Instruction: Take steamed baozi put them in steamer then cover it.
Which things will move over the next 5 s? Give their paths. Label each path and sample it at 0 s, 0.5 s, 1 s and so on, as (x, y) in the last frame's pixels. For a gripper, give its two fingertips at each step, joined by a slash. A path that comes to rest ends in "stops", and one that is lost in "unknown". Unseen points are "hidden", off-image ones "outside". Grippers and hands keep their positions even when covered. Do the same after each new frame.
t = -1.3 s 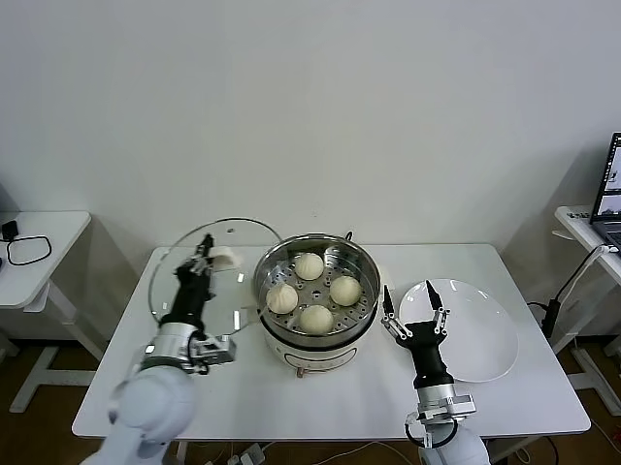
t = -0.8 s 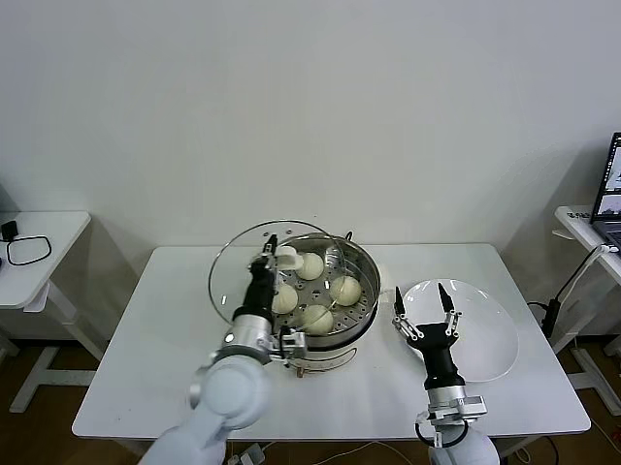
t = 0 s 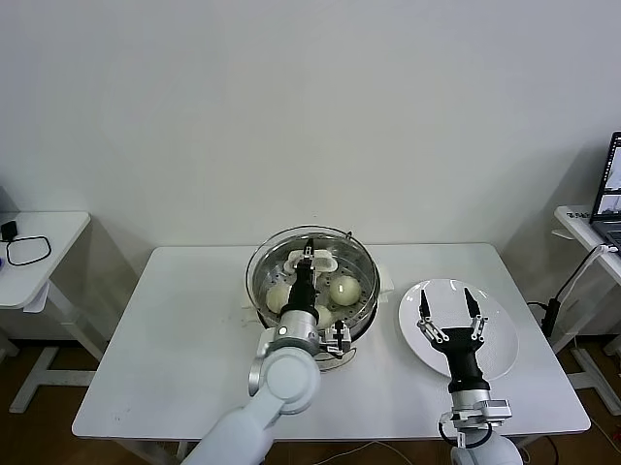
robot's left gripper: (309, 239)/(309, 243) (319, 237)/(319, 241) (321, 240)/(321, 244) (318, 244)/(318, 248) (318, 245)/(318, 251) (314, 245)/(315, 267) (279, 250)/(297, 279) (195, 258)/(243, 274) (164, 272)/(218, 281) (154, 276)/(209, 283) (152, 278)/(207, 285)
robot's right gripper: (471, 291)/(427, 293) (473, 293)/(429, 294) (471, 293)/(428, 294) (468, 293)/(425, 294) (466, 293)/(423, 295) (459, 292)/(417, 295) (451, 288)/(410, 292) (442, 277)/(401, 281) (430, 277)/(390, 283) stops

